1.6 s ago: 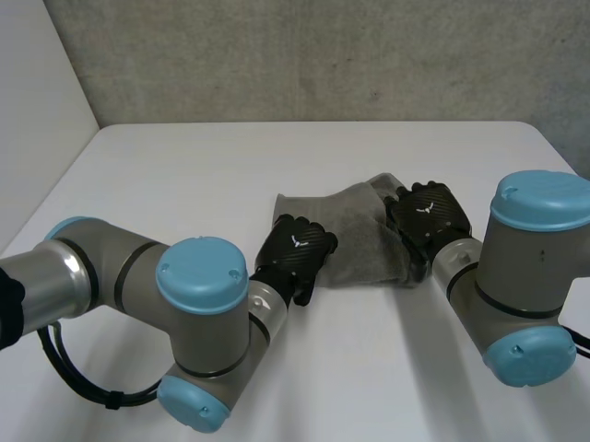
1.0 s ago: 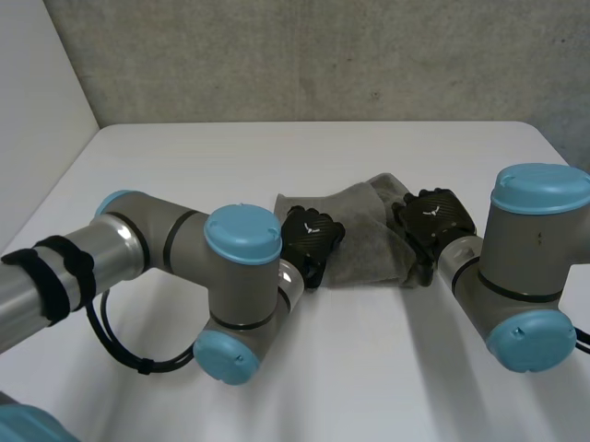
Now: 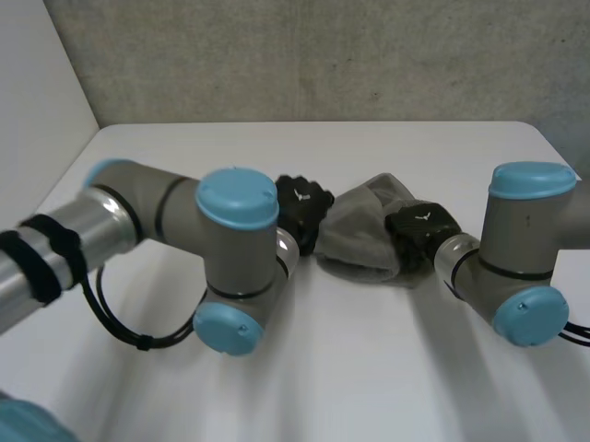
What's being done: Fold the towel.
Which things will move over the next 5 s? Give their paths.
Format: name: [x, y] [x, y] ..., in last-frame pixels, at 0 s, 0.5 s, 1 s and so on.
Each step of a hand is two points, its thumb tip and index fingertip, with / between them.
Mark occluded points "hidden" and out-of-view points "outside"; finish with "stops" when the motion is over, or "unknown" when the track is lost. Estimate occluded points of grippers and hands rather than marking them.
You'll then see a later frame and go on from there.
gray towel: [358, 231] [339, 230] [321, 228] [302, 227] [302, 227] [295, 225] [325, 227] [320, 215] [315, 220] [312, 165] [310, 101]
left hand: [307, 249]/[327, 208] [263, 229]/[278, 191] [219, 209]/[228, 174] [175, 189]/[179, 157] [183, 239]/[206, 193] [205, 283]/[224, 226] [197, 267]/[218, 235] [176, 214]/[188, 190] [148, 183]/[159, 160] [136, 189]/[149, 173] outside
right hand: [408, 269]/[389, 226] [410, 283]/[385, 234] [412, 297]/[380, 243] [414, 311]/[376, 252] [407, 297]/[376, 249] [419, 272]/[391, 233] [498, 208]/[482, 172] [508, 189]/[489, 151] [521, 178]/[494, 145] [525, 193]/[492, 168] outside

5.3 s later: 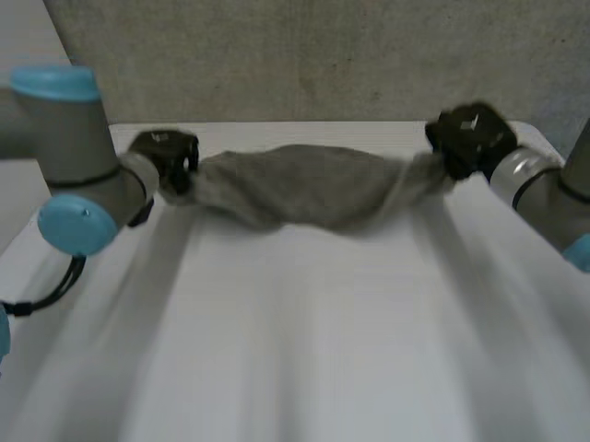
gray towel: [309, 185] [323, 228] [317, 233] [314, 236] [314, 236] [314, 236] [314, 238] stops
left hand: [181, 189]/[193, 169] [137, 224]/[152, 203] [154, 244]/[168, 210] [161, 253]/[176, 206] [153, 281]/[183, 230] [162, 294]/[192, 241] [164, 312]/[193, 259] [165, 329]/[195, 277] [167, 347]/[196, 295] [157, 349]/[184, 300] [155, 339]/[178, 292]
right hand: [455, 174]/[434, 147] [513, 223]/[490, 194] [508, 244]/[483, 206] [501, 247]/[473, 202] [490, 286]/[445, 246] [504, 307]/[454, 265] [509, 287]/[471, 252] [513, 268]/[488, 239] [518, 249]/[505, 226] [515, 250]/[502, 228] [513, 250]/[500, 228]

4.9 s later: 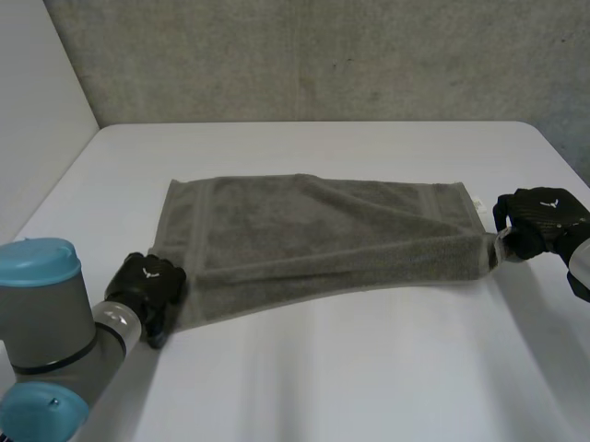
gray towel: [314, 241] [316, 241] [322, 235] [351, 209] [346, 233] [341, 260] [356, 263] stops
left hand: [156, 343]/[179, 295] [152, 322]/[176, 281] [148, 308]/[172, 266] [117, 239]/[134, 204] [83, 210]/[97, 182] [101, 221]/[114, 198] [167, 219]/[175, 200] [201, 214]/[209, 162] [203, 215]/[216, 167] [204, 233]/[223, 190] [207, 242]/[230, 196]
right hand: [513, 250]/[500, 228] [513, 250]/[500, 228] [521, 234]/[508, 212] [554, 172]/[540, 150] [539, 212]/[516, 191] [518, 254]/[498, 231] [522, 252]/[515, 223] [522, 259]/[513, 203] [512, 261]/[487, 196] [490, 286]/[459, 231] [481, 285]/[453, 236]

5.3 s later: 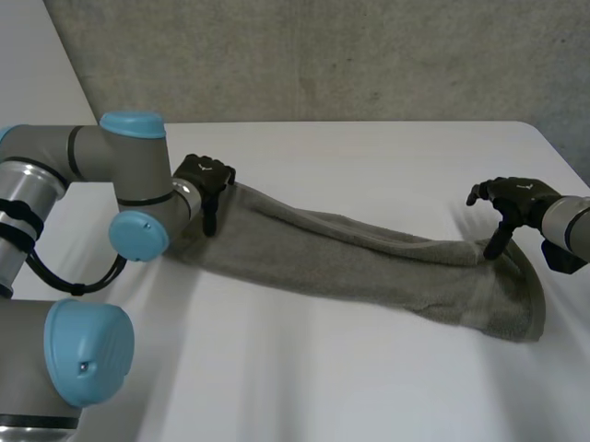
gray towel: [355, 262] [353, 260] [351, 260] [351, 260] [353, 260] [391, 264] [383, 265] [348, 263] [351, 264] [363, 267] [343, 266]
left hand: [209, 233]/[231, 182] [210, 227]/[231, 175] [216, 239]/[239, 189] [211, 240]/[236, 175] [217, 264]/[243, 197] [218, 269]/[244, 203] [217, 268]/[242, 198] [224, 266]/[251, 194] [264, 270]/[295, 199] [259, 268]/[289, 193] [244, 245]/[265, 164]
right hand: [490, 256]/[469, 203] [501, 277]/[470, 220] [468, 271]/[443, 216] [495, 294]/[463, 228] [512, 322]/[483, 284] [578, 308]/[553, 272] [434, 208]/[403, 169] [316, 273]/[277, 225] [425, 303]/[389, 250] [435, 269]/[412, 228] [337, 290]/[305, 250]

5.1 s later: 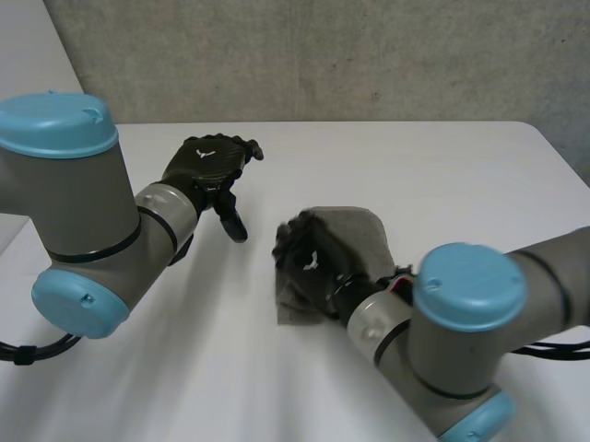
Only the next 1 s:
left hand: [241, 239]/[260, 157] [294, 258]/[316, 181] [308, 291]/[322, 221]
right hand: [312, 297]/[277, 256] [391, 279]/[357, 207] [386, 291]/[358, 222]

